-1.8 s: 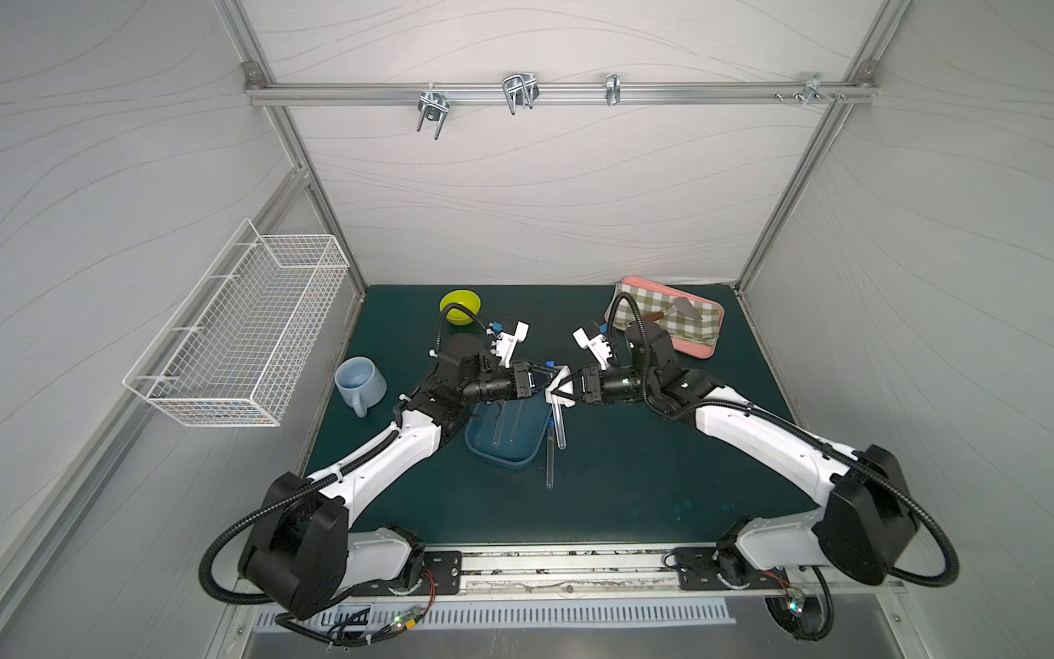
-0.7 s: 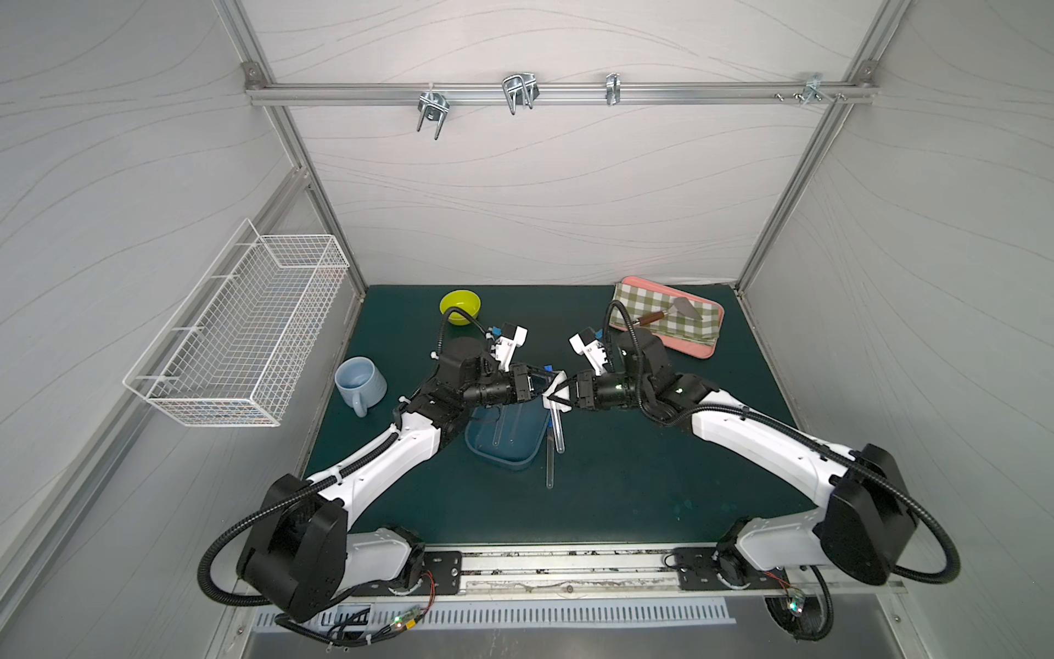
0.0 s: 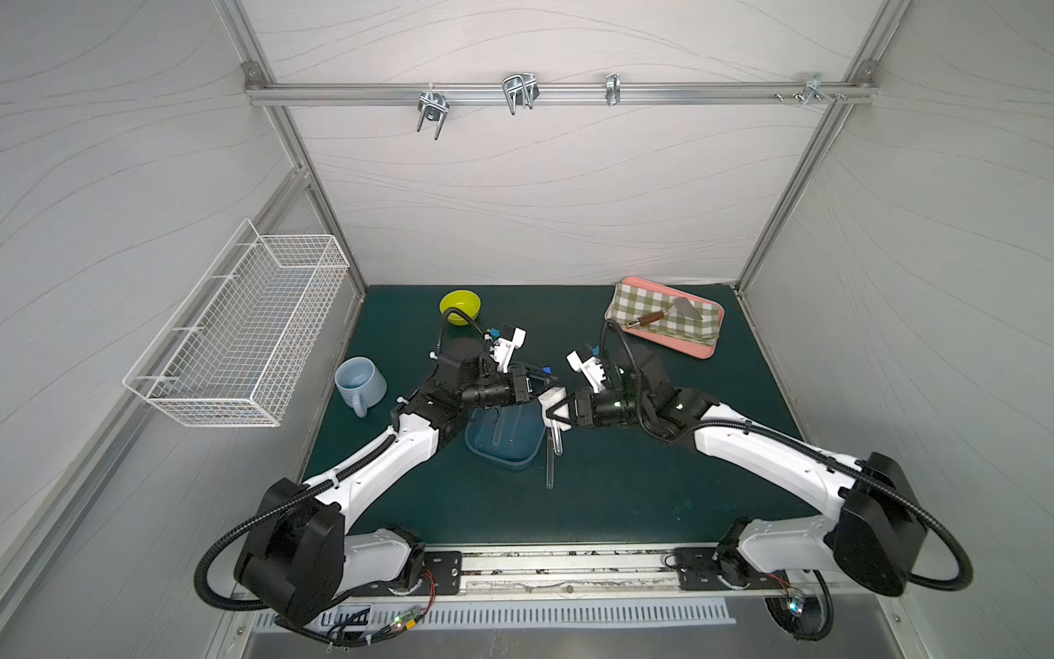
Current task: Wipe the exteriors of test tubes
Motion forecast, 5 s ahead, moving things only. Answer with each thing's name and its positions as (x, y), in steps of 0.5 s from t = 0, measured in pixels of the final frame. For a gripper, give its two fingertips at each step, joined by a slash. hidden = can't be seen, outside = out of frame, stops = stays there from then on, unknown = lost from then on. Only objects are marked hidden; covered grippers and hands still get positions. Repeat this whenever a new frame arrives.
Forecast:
blue-capped test tube: (553, 412) (552, 408) (551, 411) (545, 404) (537, 399) (527, 396) (515, 402) (521, 411) stops
white wipe cloth: (555, 409) (553, 399) (557, 436) (576, 447) (591, 450) (603, 453) (605, 451) (609, 451) stops
left gripper: (552, 377)/(552, 386) (549, 373)/(549, 382) (549, 376)/(549, 384) (544, 370)/(544, 378) (537, 366)/(537, 374) (529, 363)/(529, 372) (521, 370)/(520, 378) (529, 382)/(527, 389) stops
right gripper: (548, 409)/(548, 417) (545, 401)/(545, 408) (551, 438)/(551, 446) (569, 449)/(569, 457) (584, 452)/(584, 459) (596, 454)/(596, 461) (598, 453)/(598, 460) (600, 453)/(600, 460) (605, 453)/(605, 460) stops

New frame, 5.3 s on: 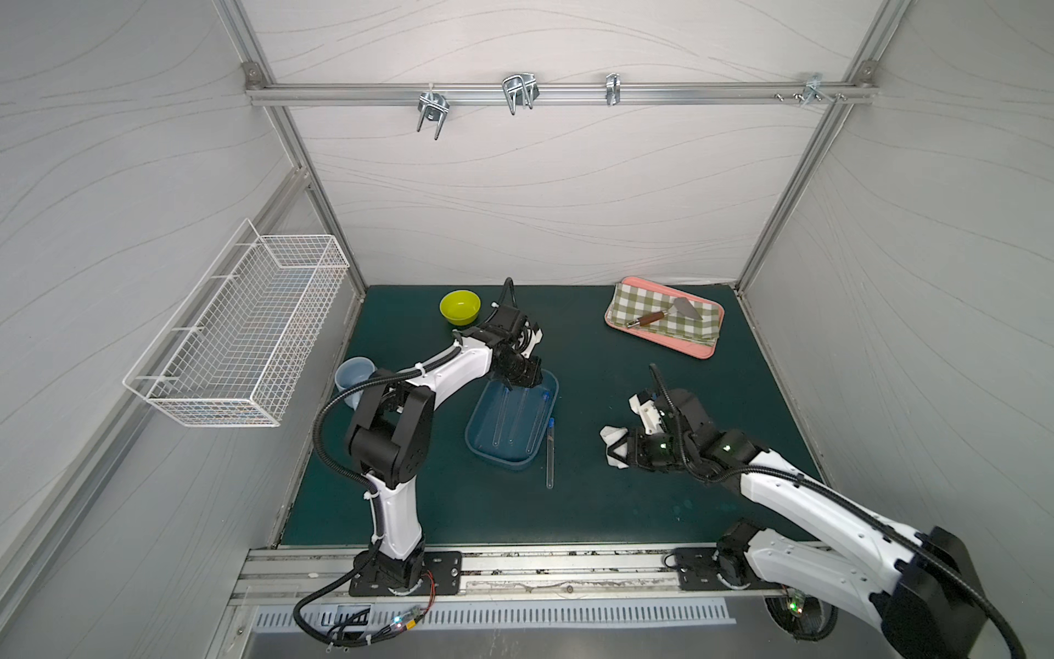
left gripper: (538, 382)/(525, 386) (530, 393)/(521, 399) (521, 403)/(516, 413) (517, 407)/(514, 418) (502, 400)/(499, 412) (491, 405)/(487, 417) stops
right gripper: (608, 448)/(608, 455) (606, 445)/(606, 452) (604, 441)/(605, 449) (604, 430)/(604, 440) (609, 415)/(609, 425) (573, 438)/(573, 448) (562, 441)/(566, 449) (551, 444)/(559, 450) (551, 446)/(558, 447) (556, 442)/(562, 444) (560, 437)/(567, 440)

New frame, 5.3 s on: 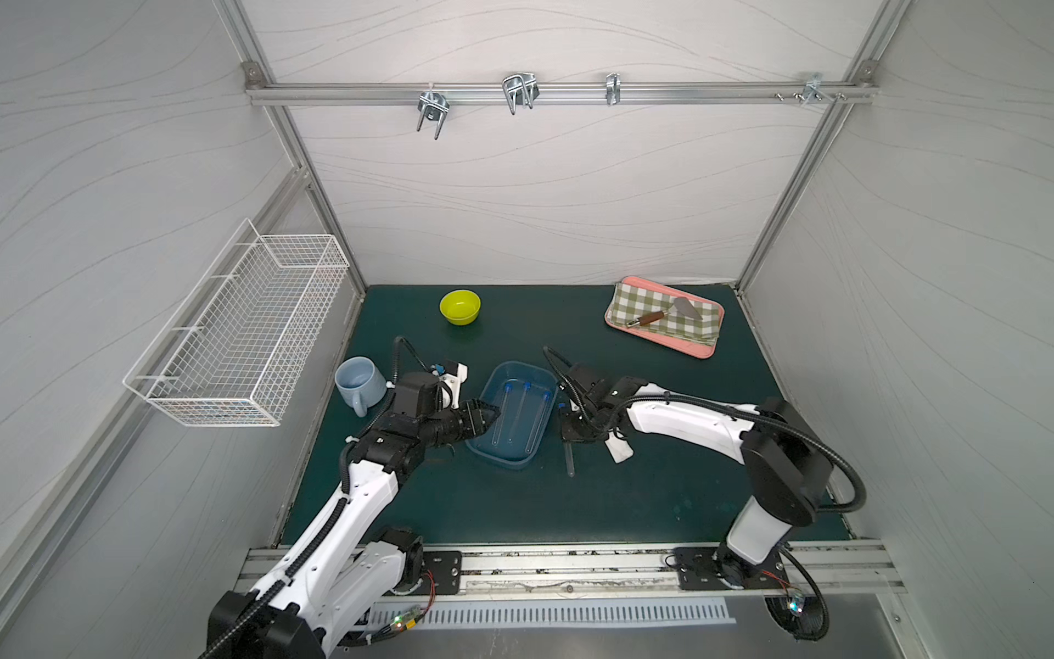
blue-capped test tube: (568, 442) (578, 410) (583, 395) (583, 391) (573, 388) (564, 384) (555, 383) (547, 385) (538, 387) (546, 386) (554, 384)
white wipe cloth: (614, 443) (614, 443) (614, 443) (614, 443) (614, 443) (614, 443) (615, 443) (616, 441) (618, 440) (601, 420) (585, 400)
left gripper: (499, 409)/(496, 422) (540, 423)/(535, 437) (573, 434)/(568, 447) (585, 424)/(580, 435) (576, 419)/(573, 430) (567, 415)/(566, 424) (559, 413)/(559, 421) (551, 416)/(551, 425) (543, 418)/(543, 428) (550, 416)/(550, 426) (557, 414)/(557, 423)
right gripper: (563, 435)/(570, 438) (575, 397)/(575, 405) (582, 384)/(582, 392) (585, 384)/(585, 392) (597, 391)/(597, 400) (609, 399)/(609, 409) (613, 408)/(615, 417) (607, 419)/(612, 425) (601, 430)/(609, 433) (594, 409)/(598, 413) (586, 387)/(587, 393)

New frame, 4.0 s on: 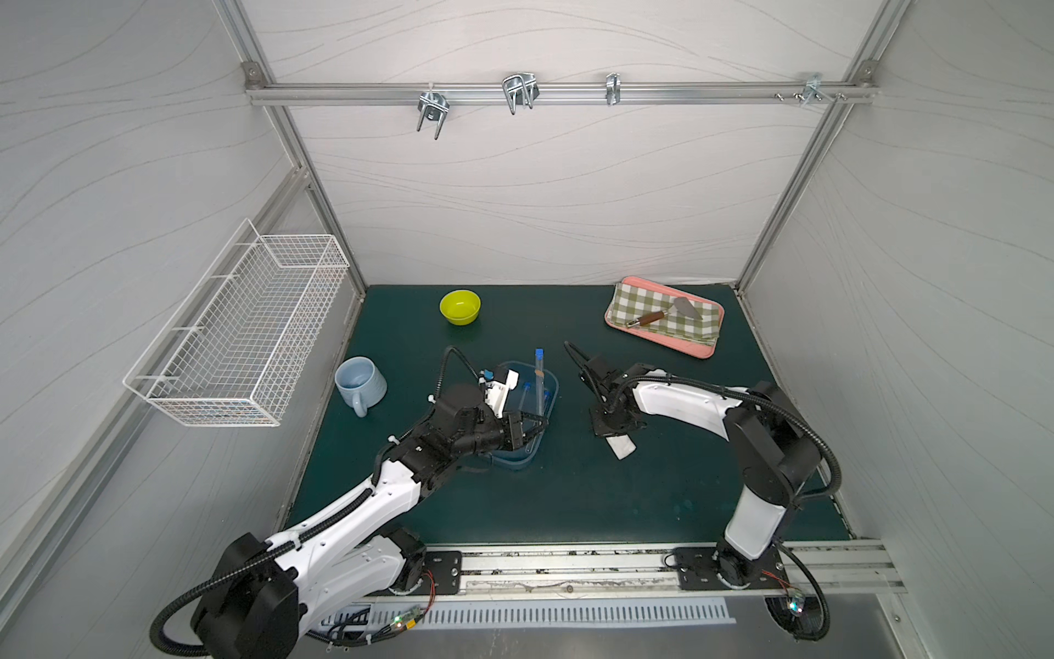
blue-capped test tube: (538, 387) (546, 386) (554, 384) (563, 384) (567, 384) (568, 381) (566, 377) (557, 378) (547, 379) (516, 376) (509, 377)
white wipe cloth: (618, 440) (601, 420) (585, 400) (570, 388) (571, 388) (569, 393) (572, 393) (572, 407) (573, 420) (573, 420) hidden
left gripper: (543, 418)/(543, 428) (550, 416)/(550, 426) (557, 414)/(557, 423) (564, 414)/(564, 422) (569, 415)/(569, 423) (570, 413)/(570, 421) (568, 409)/(568, 417) (561, 409)/(561, 418) (553, 410)/(553, 418) (525, 407)/(525, 415) (519, 409)/(519, 417)
right gripper: (601, 430)/(609, 433) (594, 409)/(598, 413) (586, 387)/(587, 393) (577, 375)/(577, 382) (563, 369)/(563, 377) (553, 374)/(555, 383) (559, 371)/(562, 382) (587, 389)/(588, 400) (616, 407)/(614, 417) (575, 427)/(580, 440) (557, 435)/(565, 446)

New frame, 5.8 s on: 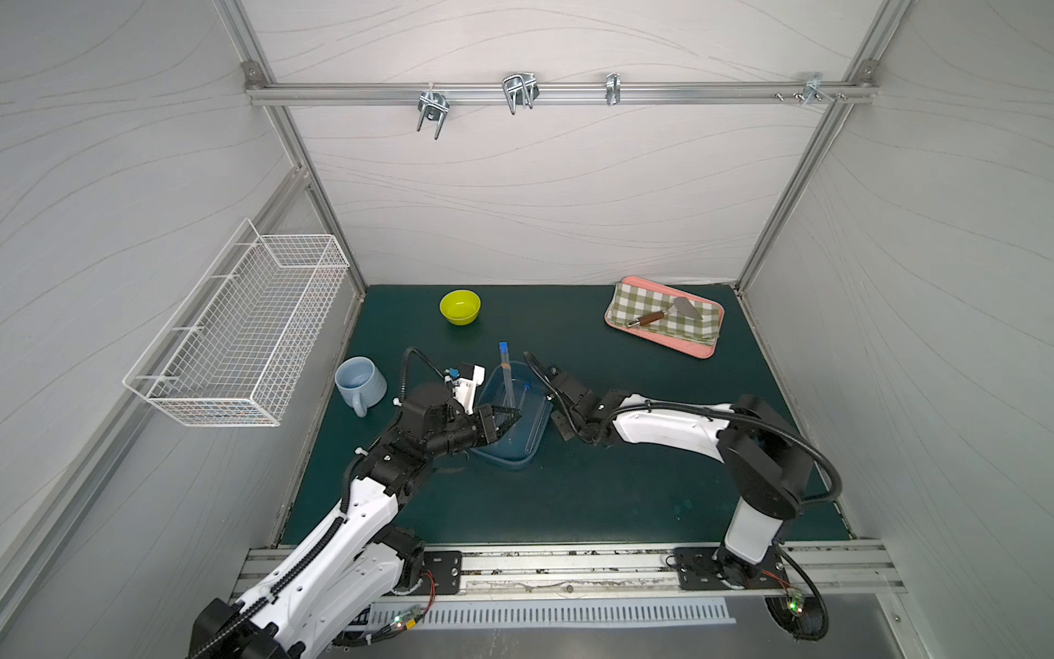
blue-capped test tube: (509, 381) (530, 386) (573, 384) (585, 384) stops
white wipe cloth: hidden (606, 384) (587, 391) (584, 395) (585, 397) (586, 396) (588, 394) (587, 393) (587, 393) (585, 390) (581, 386)
left gripper: (519, 412)/(519, 420) (538, 414)/(538, 422) (576, 414)/(576, 422) (588, 411)/(588, 419) (591, 409)/(591, 417) (593, 410)/(593, 418) (594, 412)/(594, 420) (594, 411)/(594, 420) (593, 411)/(593, 419) stops
right gripper: (560, 432)/(567, 440) (606, 374)/(608, 382) (594, 375)/(594, 382) (578, 372)/(578, 380) (571, 372)/(573, 382) (572, 361)/(576, 371) (576, 347)/(579, 357) (585, 355)/(587, 365) (595, 368)/(596, 378) (595, 376)/(595, 386) (579, 378)/(578, 388)

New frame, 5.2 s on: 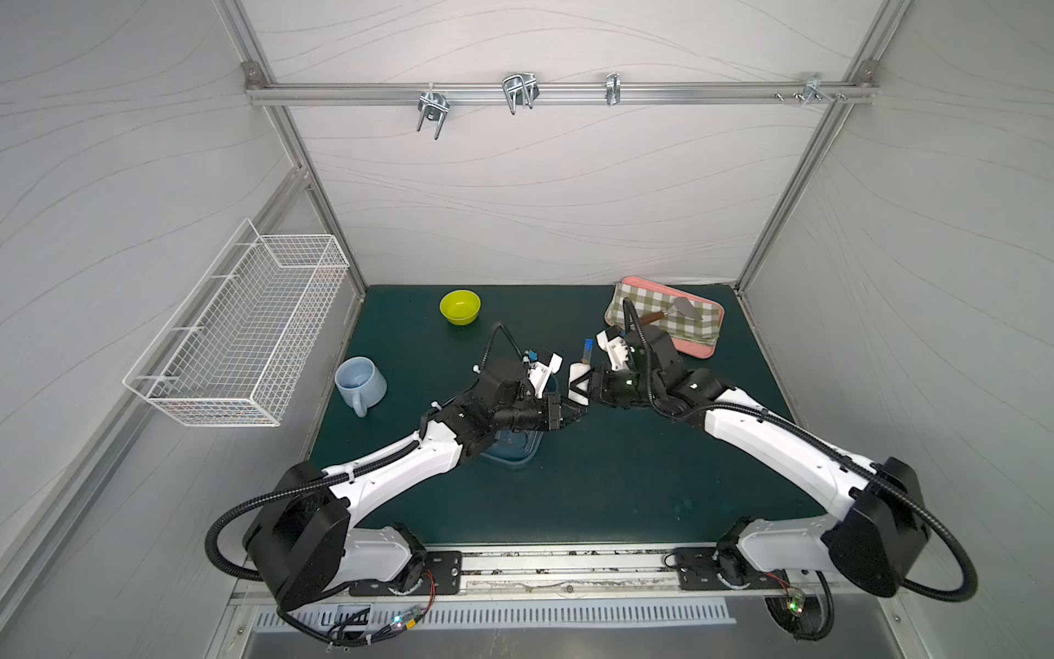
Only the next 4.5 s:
white wipe cloth: (580, 384) (577, 382) (574, 381) (573, 361) (566, 388) (564, 384) (565, 384) (565, 376) (567, 367) (568, 367)
right gripper: (573, 379)/(571, 389) (569, 380)/(569, 390) (566, 382)/(566, 390) (565, 356)/(565, 364) (556, 385)/(558, 393) (555, 375)/(556, 384) (562, 374)/(563, 382) (557, 359)/(558, 367) stops

